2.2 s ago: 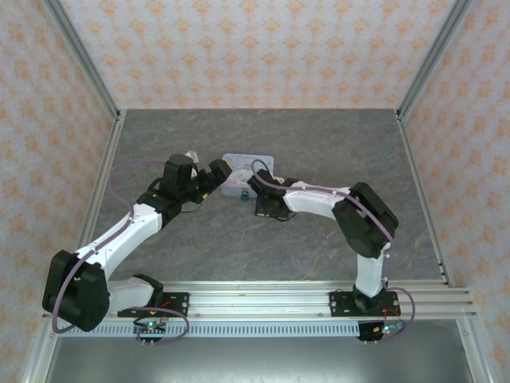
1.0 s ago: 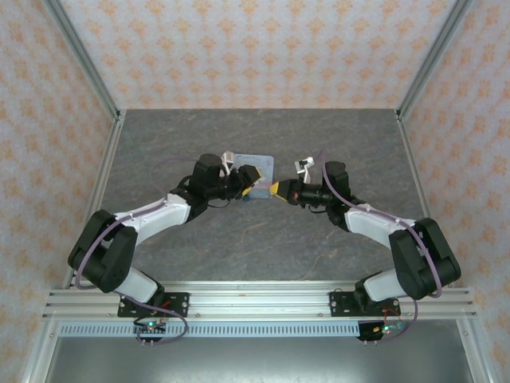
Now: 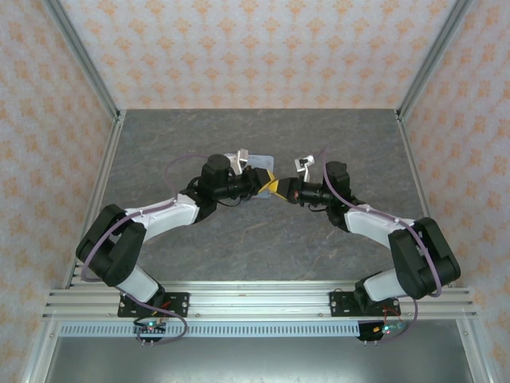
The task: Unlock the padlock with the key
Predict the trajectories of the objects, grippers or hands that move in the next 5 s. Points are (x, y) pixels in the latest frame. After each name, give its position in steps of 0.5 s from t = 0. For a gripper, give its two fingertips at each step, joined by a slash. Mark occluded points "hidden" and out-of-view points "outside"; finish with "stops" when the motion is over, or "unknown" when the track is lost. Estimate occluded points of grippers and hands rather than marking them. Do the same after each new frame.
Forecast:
small metal key: (268, 188) (270, 190) (270, 189) (264, 179) (263, 175) (262, 172) (262, 173) (262, 174) (262, 177) (265, 183) (269, 190)
robot's left gripper: (272, 180)/(274, 178) (273, 181)/(273, 181) (268, 184)/(268, 184) (263, 174)/(263, 174) (263, 172)/(263, 172) (262, 171)/(262, 171) (262, 171)/(262, 171) (262, 171)/(262, 171) (262, 172)/(262, 172) (262, 173)/(262, 172) (235, 183)/(249, 168)
robot's right gripper: (271, 187)/(271, 187) (271, 187)/(271, 187) (278, 188)/(281, 193) (288, 177)/(291, 184) (272, 167)/(273, 173) (266, 171)/(267, 176) (264, 174)/(265, 178) (264, 176)/(265, 180) (266, 178)/(266, 179) (267, 179)/(267, 179) (276, 185)/(276, 185)

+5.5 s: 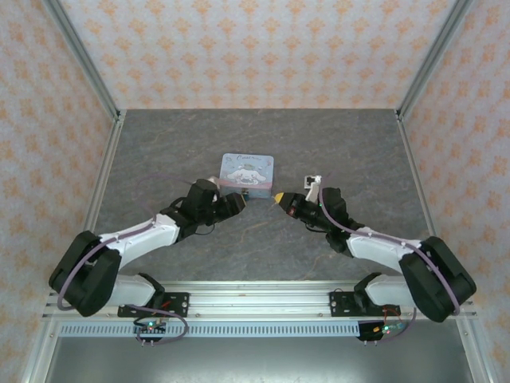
blue and pink tin box: (247, 176) (247, 176) (251, 171) (262, 163) (268, 160) (270, 160) (267, 165) (263, 173) (258, 181) stops
small blue padlock: (245, 195) (245, 195) hidden hidden hidden (259, 176) (259, 182) (260, 191) (261, 201) stops
small metal key: (273, 197) (265, 181) (266, 171) (268, 166) (278, 162) (293, 158) (296, 160) (291, 167) (286, 173) (289, 164) (275, 166)
robot's left gripper: (225, 210)/(242, 202) (232, 208)/(247, 206) (241, 193)/(255, 194) (253, 182)/(265, 182) (264, 185)/(269, 184) (245, 148)/(260, 144) (239, 133)/(255, 131) (245, 148)/(260, 146) (231, 184)/(248, 179) (217, 184)/(236, 178) (247, 208)/(268, 209)
robot's right gripper: (278, 197)/(278, 197) (269, 172)/(269, 172) (270, 170)/(270, 170) (273, 167)/(273, 167) (274, 166)/(274, 166) (288, 158)/(288, 158) (316, 163)/(316, 163) (299, 158)/(299, 158) (289, 169)/(289, 169) (302, 157)/(302, 157) (273, 167)/(273, 167)

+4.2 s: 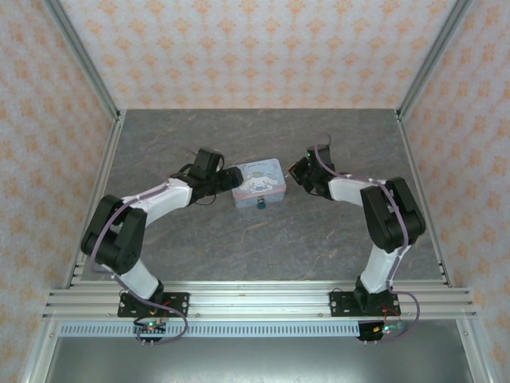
blue and pink tin box: (257, 183) (257, 183) (257, 182) (256, 180) (256, 178) (256, 177) (257, 176) (259, 173) stops
small metal key: (287, 175) (289, 159) (269, 168) stops
robot's left gripper: (220, 184)/(238, 177) (229, 192)/(249, 189) (250, 210)/(270, 212) (253, 206)/(272, 209) (250, 201)/(269, 205) (259, 200)/(277, 204) (258, 198)/(273, 196) (259, 195)/(272, 192) (257, 195)/(271, 189) (258, 193)/(268, 183) (256, 194)/(264, 180)
robot's right gripper: (292, 171)/(292, 171) (291, 158)/(291, 158) (272, 166)/(272, 166) stops

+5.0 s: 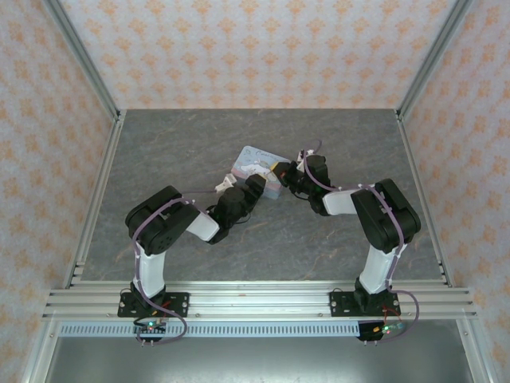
small metal key: (269, 169) (269, 169) (269, 169) (269, 169) (269, 169) (269, 169) (270, 171) (276, 196) (280, 212) (279, 205) (278, 198)
robot's left gripper: (256, 194)/(264, 180) (258, 193)/(266, 181) (257, 195)/(264, 185) (257, 195)/(263, 187) (258, 195)/(262, 190) (256, 195)/(260, 191) (258, 193)/(258, 193) (256, 194)/(256, 194) (260, 196)/(260, 196) (262, 189)/(262, 189) (265, 190)/(265, 190)
robot's right gripper: (272, 169)/(272, 169) (272, 169)/(272, 169) (273, 169)/(273, 169) (273, 169)/(273, 169) (273, 169)/(273, 169) (273, 169)/(273, 169) (273, 169)/(273, 169) (279, 192)/(279, 192) (285, 208)/(285, 208) (284, 206)/(284, 206) (283, 198)/(283, 198)

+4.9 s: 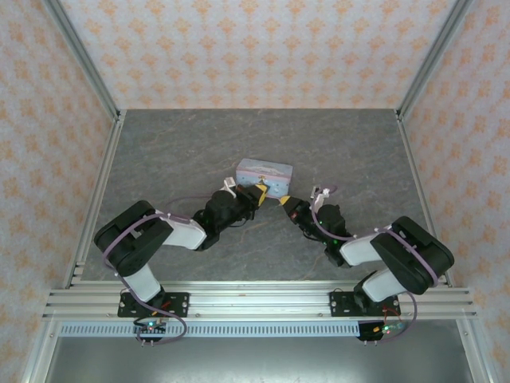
blue and pink tin box: (264, 178) (263, 180) (262, 180) (262, 180) (261, 179) (261, 179) (260, 177) (259, 178) (253, 179) (252, 180) (256, 181)
small blue padlock: (262, 184) (262, 182) (262, 182) (261, 182) (260, 181) (259, 180) (258, 182) (259, 184) (256, 192) (256, 195) (260, 194)
small metal key: (278, 199) (276, 192) (273, 188) (271, 187) (269, 186) (266, 185) (266, 186) (265, 187) (265, 197) (265, 202) (268, 203)
robot's left gripper: (265, 190)/(265, 190) (265, 189)/(265, 189) (264, 188)/(264, 188) (265, 188)/(265, 188) (265, 188)/(265, 188) (262, 187)/(262, 187) (262, 188)/(262, 188) (263, 189)/(263, 189) (258, 196)/(258, 196) (259, 200)/(259, 200) (261, 201)/(261, 201)
robot's right gripper: (283, 199)/(283, 199) (281, 192)/(281, 192) (277, 190)/(277, 190) (275, 189)/(275, 189) (274, 189)/(274, 189) (270, 186)/(270, 186) (271, 186)/(271, 186) (268, 185)/(268, 185) (260, 186)/(264, 191) (272, 193)/(281, 199) (271, 211)/(282, 207)

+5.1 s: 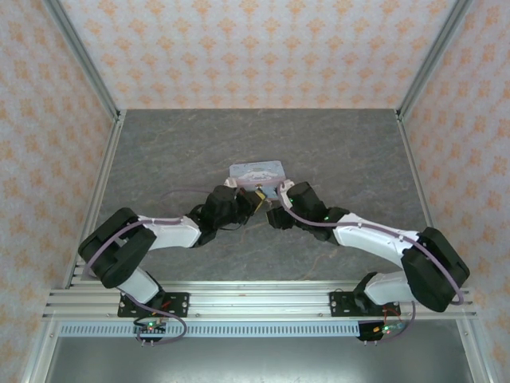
robot's left gripper: (262, 198)/(262, 198) (263, 202)/(263, 202) (263, 203)/(263, 203) (263, 203)/(263, 203) (263, 202)/(263, 202) (263, 201)/(263, 201) (263, 201)/(263, 201) (263, 202)/(263, 202) (262, 202)/(262, 202) (262, 200)/(262, 200) (257, 213)/(259, 211)
robot's right gripper: (270, 213)/(281, 208) (271, 213)/(281, 207) (272, 214)/(282, 208) (270, 209)/(276, 204) (271, 207)/(272, 206) (277, 200)/(286, 196) (267, 211)/(276, 206) (264, 207)/(272, 202) (267, 205)/(268, 204) (264, 205)/(269, 203) (268, 203)/(278, 203)

